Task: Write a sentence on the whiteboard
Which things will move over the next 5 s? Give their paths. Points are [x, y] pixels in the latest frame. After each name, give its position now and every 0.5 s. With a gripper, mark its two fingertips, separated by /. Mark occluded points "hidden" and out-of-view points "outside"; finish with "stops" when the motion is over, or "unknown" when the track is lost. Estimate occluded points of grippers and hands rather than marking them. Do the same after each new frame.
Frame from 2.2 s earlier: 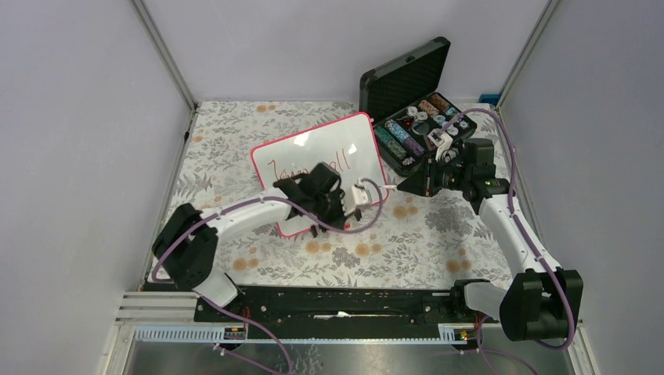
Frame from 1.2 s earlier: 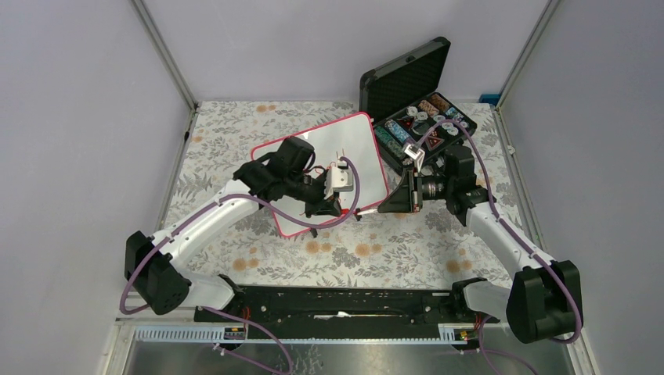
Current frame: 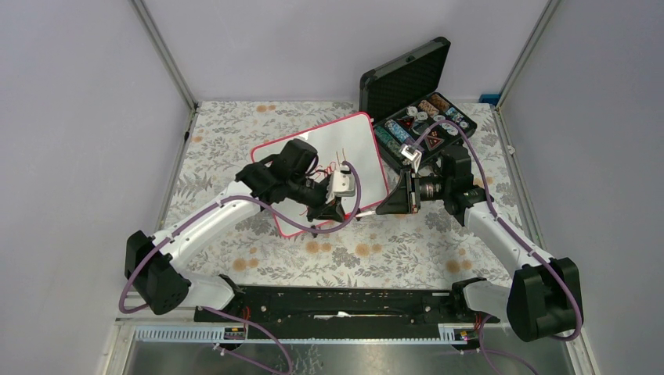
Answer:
white marker pen: [376, 211] [375, 211] [374, 211] [372, 209] [370, 206] [368, 210] [361, 205] [357, 186] [357, 174] stops
red marker cap: [347, 216] [347, 216] [348, 216] [349, 213] [351, 210] [349, 215] [344, 210] [340, 188] [340, 175] stops
robot's left gripper: [344, 217]/[344, 219] [345, 219]/[345, 220] [347, 218]/[347, 219] [346, 216]/[346, 217] [349, 210]/[349, 211] [347, 217]/[347, 218] [349, 202]/[350, 210] [332, 150]/[338, 166] [330, 169]/[331, 173] [337, 176]/[337, 179] [338, 179]/[338, 180]
robot's right gripper: [376, 210]/[375, 210] [375, 211]/[375, 211] [373, 209]/[373, 209] [371, 208]/[371, 208] [368, 205]/[369, 205] [360, 211]/[360, 211] [357, 206]/[357, 205] [360, 180]/[360, 180] [359, 169]/[359, 169] [355, 173]/[355, 173] [353, 176]/[353, 176]

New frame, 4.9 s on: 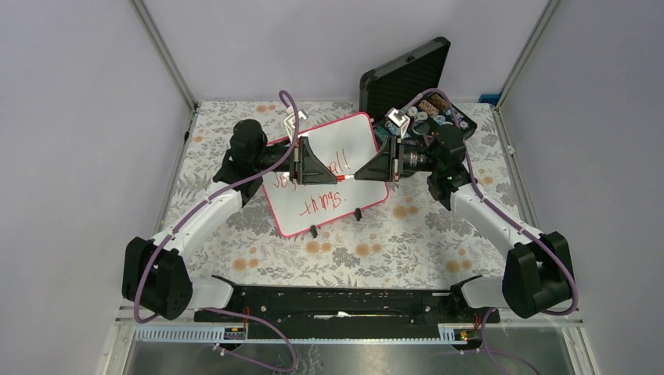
white marker pen: [357, 176] [355, 179] [355, 185] [355, 195] [356, 204] [357, 205] [368, 201] [411, 188] [446, 208] stops
red marker cap: [338, 178] [337, 180] [337, 186] [338, 195] [338, 204] [340, 204] [352, 197] [397, 175] [437, 193] stops
robot's left gripper: [338, 179]/[338, 179] [338, 181]/[338, 182] [337, 188]/[337, 189] [334, 201]/[335, 202] [337, 205]/[337, 206] [339, 209]/[340, 209] [333, 200]/[339, 206] [280, 141]/[297, 145] [242, 136]/[262, 132] stops
robot's right gripper: [354, 176]/[354, 175] [351, 178]/[351, 178] [353, 182]/[352, 180] [366, 191]/[371, 178] [358, 212]/[361, 196] [355, 211]/[356, 203] [361, 205]/[361, 205] [412, 187]/[412, 187] [444, 207]/[444, 207] [443, 208]/[443, 208] [437, 210]/[448, 208]

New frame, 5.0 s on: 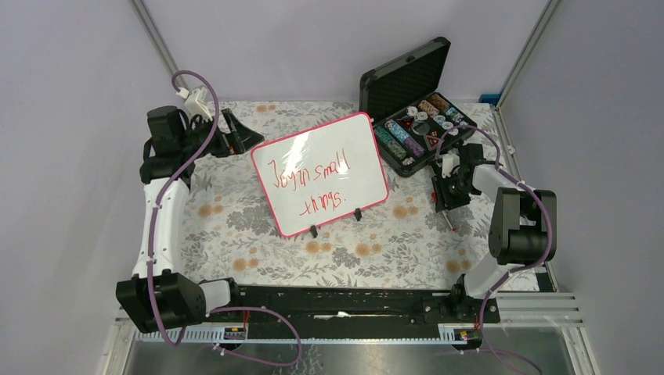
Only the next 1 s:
robot's left gripper: [242, 139]/[262, 136] [232, 133]/[254, 129] [193, 131]/[218, 127]
robot's right gripper: [437, 210]/[447, 208] [431, 170]/[455, 164] [437, 115]/[463, 110]

